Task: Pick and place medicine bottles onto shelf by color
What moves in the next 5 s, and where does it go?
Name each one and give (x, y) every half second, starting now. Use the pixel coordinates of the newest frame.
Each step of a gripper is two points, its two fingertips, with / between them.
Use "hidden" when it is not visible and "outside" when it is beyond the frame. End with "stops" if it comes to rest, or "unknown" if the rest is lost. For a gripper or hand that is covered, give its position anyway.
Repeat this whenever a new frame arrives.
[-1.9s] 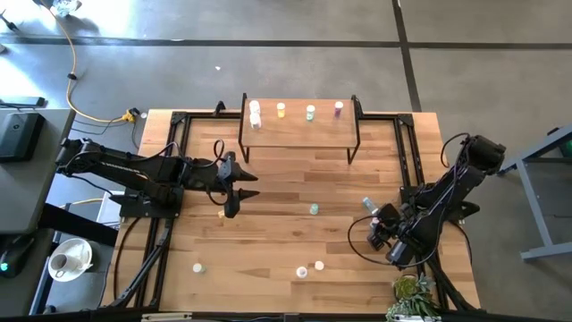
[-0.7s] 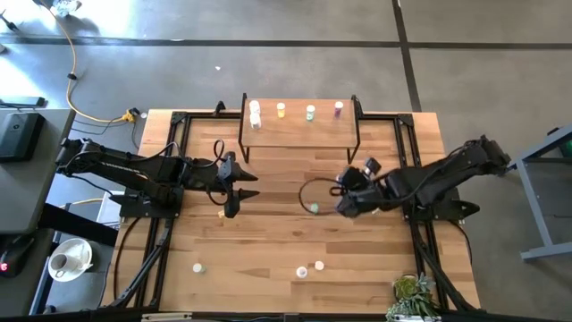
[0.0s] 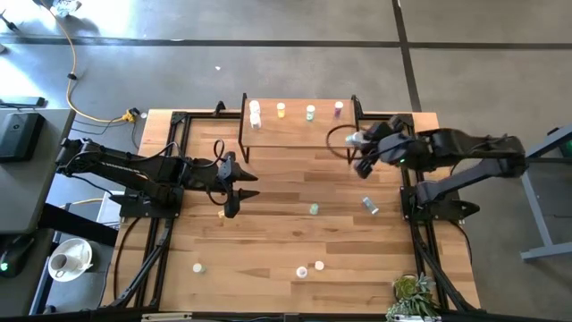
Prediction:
blue medicine bottle with white cap: (354, 139) (362, 123) (349, 119) (345, 119) (342, 118) stops
robot's right gripper: (353, 141)/(357, 136) (360, 125)/(365, 121) (346, 123)/(351, 119) (338, 125)/(343, 122) stops

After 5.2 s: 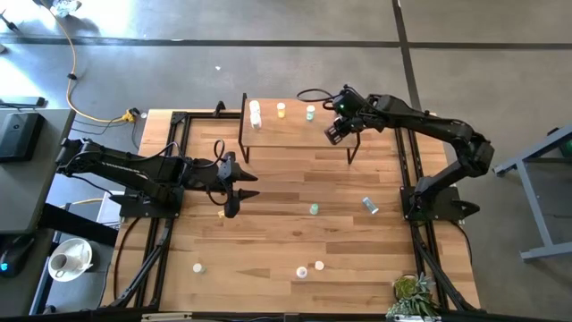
robot's left gripper: (258, 180)/(259, 193) (258, 180)/(259, 193) (258, 180)/(259, 193) (258, 180)/(259, 193) (257, 181)/(259, 193) (247, 190)/(249, 202) (235, 203)/(237, 215) (224, 207)/(227, 218) (222, 204)/(225, 215) stops
robot's right gripper: (337, 127)/(342, 124) (339, 128)/(344, 125) (337, 129)/(344, 123) (336, 125)/(344, 120) (341, 121)/(348, 116) (346, 141)/(353, 134) (343, 161)/(348, 152) (335, 167)/(339, 158) stops

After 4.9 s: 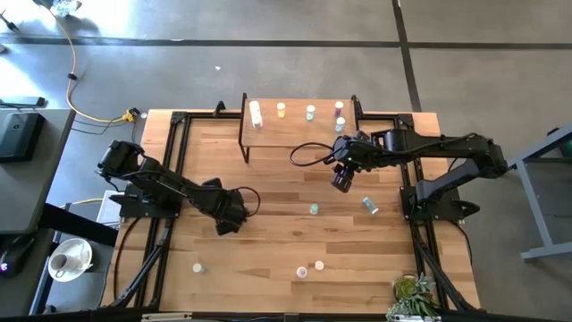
yellow medicine bottle with white cap: hidden hidden (251, 207) (256, 202) (262, 187) (264, 170) (264, 165) (264, 165) (264, 165) (264, 165) (269, 150)
robot's left gripper: (221, 200)/(224, 211) (223, 205)/(224, 211) (237, 209)/(238, 213) (254, 206)/(253, 210) (263, 190)/(263, 195) (266, 168)/(267, 173) (266, 167)/(267, 172) (266, 167)/(267, 172) (266, 167)/(267, 172) (266, 165)/(267, 171) (264, 159)/(266, 172)
robot's right gripper: (333, 169)/(338, 160) (333, 169)/(338, 160) (333, 169)/(338, 160) (327, 168)/(332, 159) (301, 165)/(303, 155) (286, 162)/(288, 149) (267, 170)/(266, 156) (263, 173)/(262, 160) (263, 170)/(262, 162) (263, 170)/(263, 163) (264, 163)/(264, 157)

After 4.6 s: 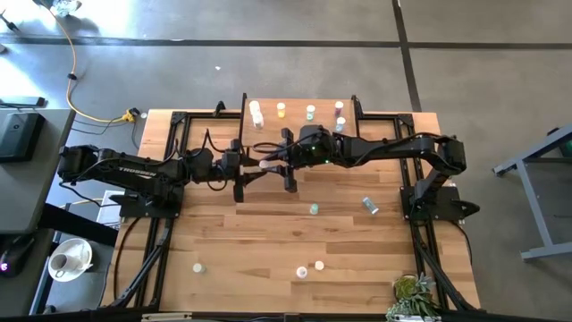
yellow medicine bottle with white cap: (264, 165) (270, 146) (276, 126) (280, 116) (280, 120) (281, 124) stops
robot's right gripper: (263, 170)/(263, 163) (264, 161)/(264, 155) (271, 132)/(272, 127) (275, 119)/(278, 115) (278, 124)/(280, 120) (278, 125)/(281, 120) (278, 127)/(282, 119) (277, 128)/(281, 120) (278, 125)/(282, 117) (287, 141)/(290, 132) (306, 163)/(307, 154)

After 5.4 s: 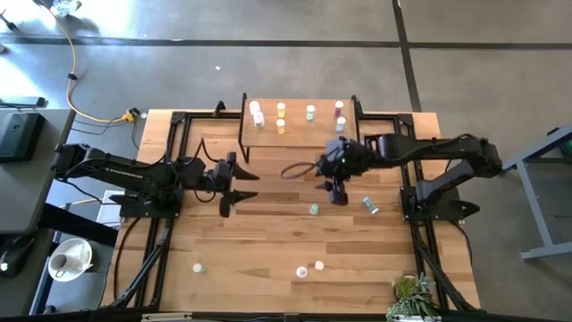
robot's left gripper: (259, 180)/(258, 193) (248, 200)/(247, 214) (231, 227)/(229, 241) (226, 233)/(219, 250) (217, 233)/(210, 250) (215, 250)/(208, 266) (204, 257)/(201, 273) (198, 261)/(197, 276) (199, 260)/(199, 275) stops
robot's right gripper: (316, 188)/(316, 178) (319, 199)/(320, 189) (314, 202)/(314, 191) stops

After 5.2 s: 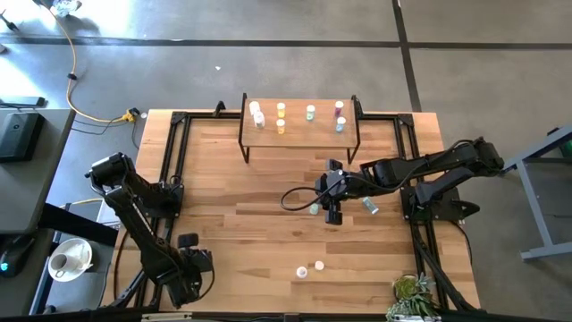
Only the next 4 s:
green medicine bottle with white cap: hidden hidden (253, 230) (267, 221) (284, 209) (290, 204) stops
robot's left gripper: (200, 263)/(200, 270) (216, 250)/(215, 257) (246, 229)/(243, 235) (273, 211)/(270, 218) (288, 201)/(286, 209) (292, 200)/(291, 208) stops
robot's right gripper: (313, 202)/(314, 191) (313, 208)/(313, 197) (313, 215)/(313, 204) (309, 214)/(309, 202) (307, 215)/(305, 200) (301, 205)/(300, 190) (295, 211)/(294, 196) (295, 207)/(294, 200) (295, 207)/(294, 201)

